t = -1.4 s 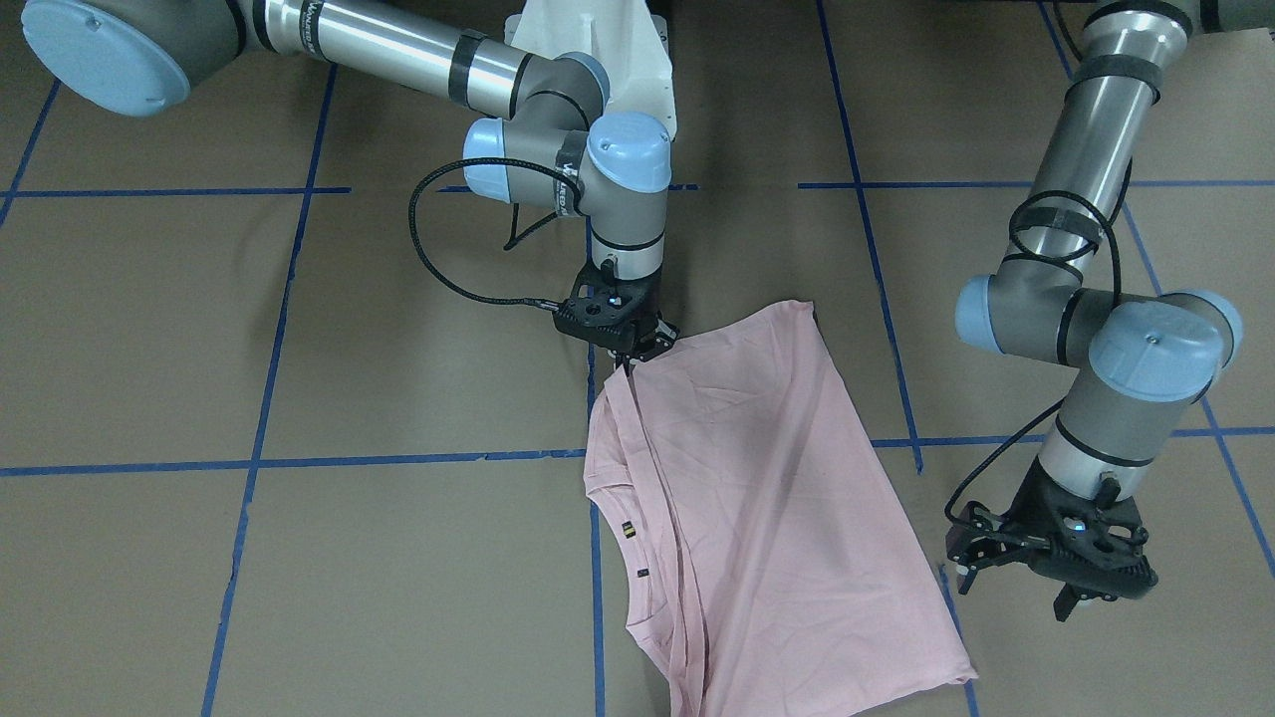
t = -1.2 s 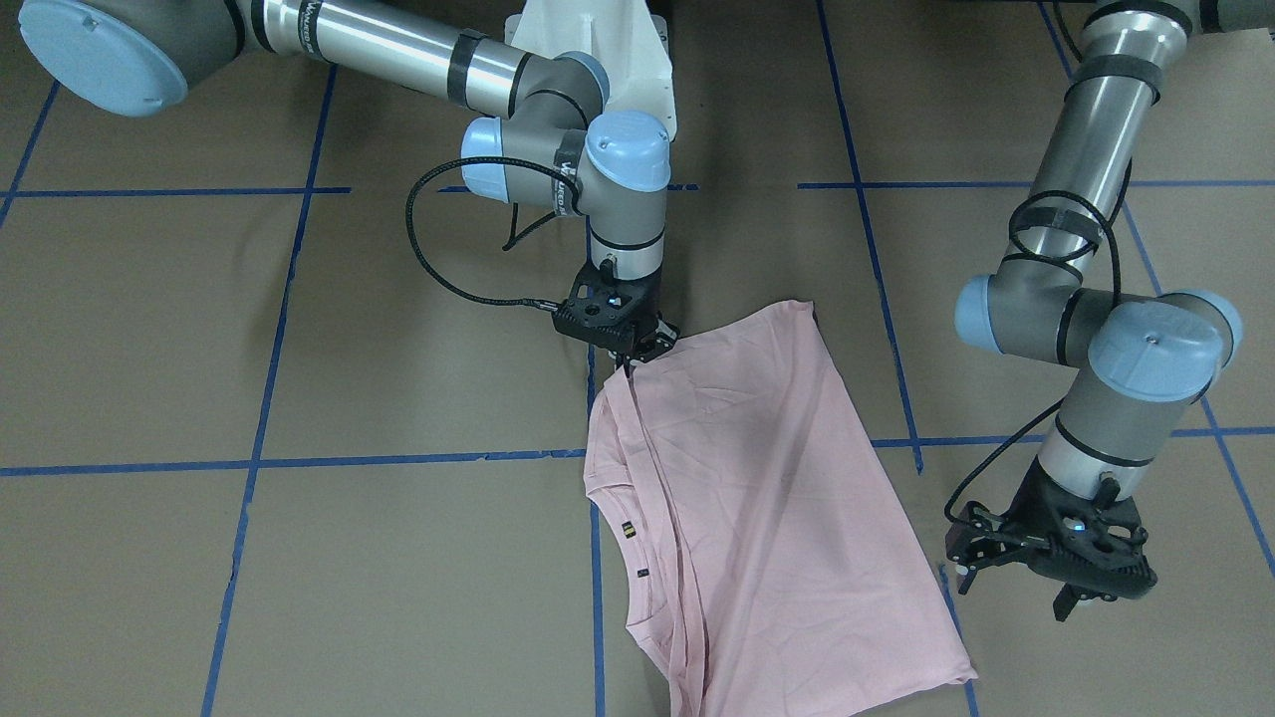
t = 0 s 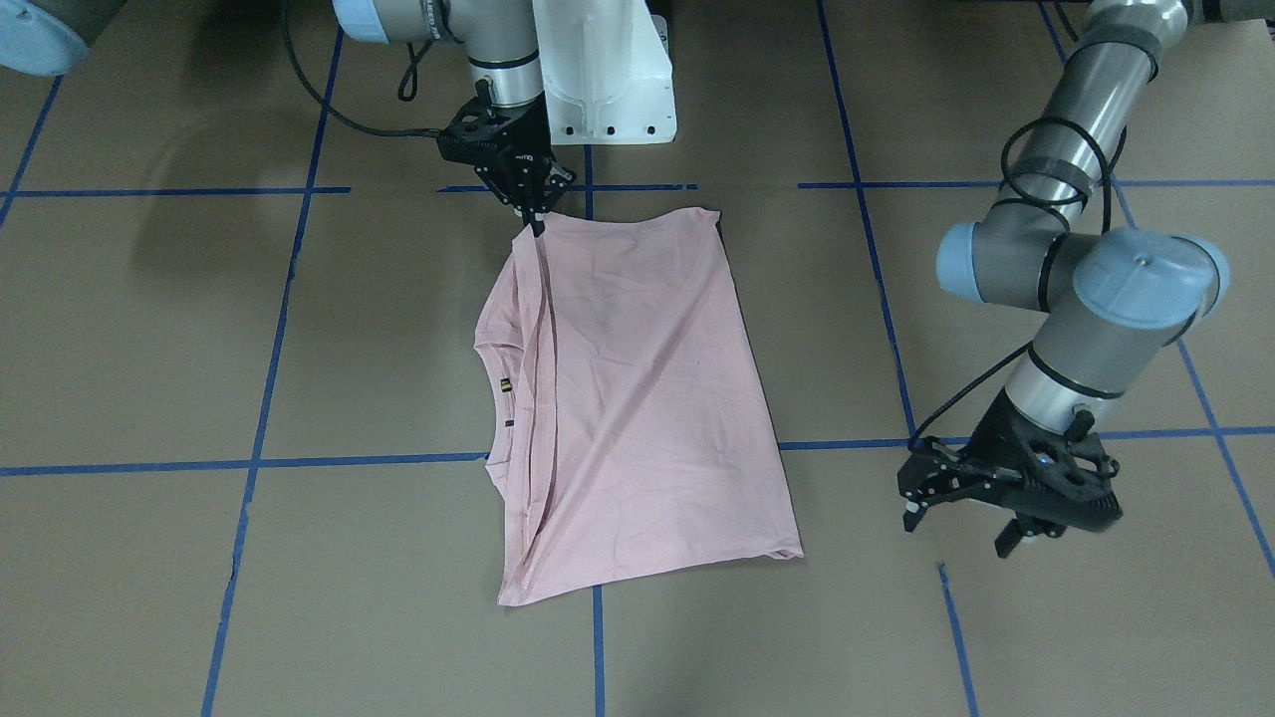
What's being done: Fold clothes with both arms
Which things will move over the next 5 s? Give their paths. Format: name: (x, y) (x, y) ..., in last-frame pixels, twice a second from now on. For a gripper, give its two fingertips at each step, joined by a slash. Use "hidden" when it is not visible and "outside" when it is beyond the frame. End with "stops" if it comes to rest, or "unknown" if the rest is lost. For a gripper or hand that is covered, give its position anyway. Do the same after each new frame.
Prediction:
pink T-shirt: (634, 404) (632, 401) (631, 399) (630, 396) (630, 396) (630, 396) (620, 361) (604, 302) (604, 288) (604, 287) (608, 323)
robot's left gripper: (998, 558)/(912, 532) (867, 360)/(798, 341) (779, 240)/(724, 233) (744, 227)/(710, 228) (728, 218)/(697, 218) (713, 215)/(700, 215) (703, 200)/(701, 200) (687, 88)/(686, 88) (681, 66)/(679, 65) (701, 165)/(699, 165) (736, 288)/(733, 288)
robot's right gripper: (537, 240)/(534, 240) (546, 225)/(543, 225) (545, 227)/(542, 226) (543, 229)/(541, 229) (543, 229)/(540, 229) (543, 230)/(540, 229) (537, 227)/(535, 227) (501, 132)/(497, 131) (491, 119)/(488, 118) (516, 215)/(513, 214) (535, 348)/(531, 347)

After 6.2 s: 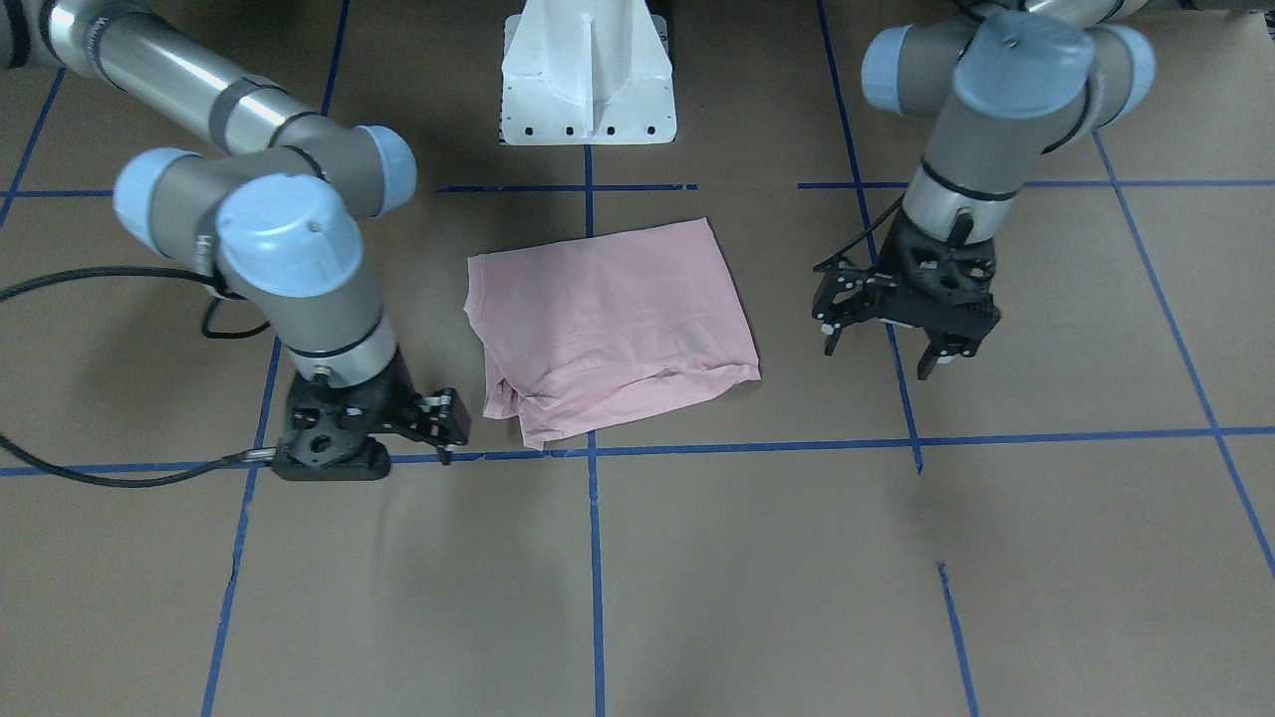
robot's left gripper: (916, 374)/(832, 351) outside/(1153, 304) outside outside outside outside outside outside outside stops
robot's right gripper: (448, 461)/(362, 463) (85, 429)/outside outside outside outside outside stops

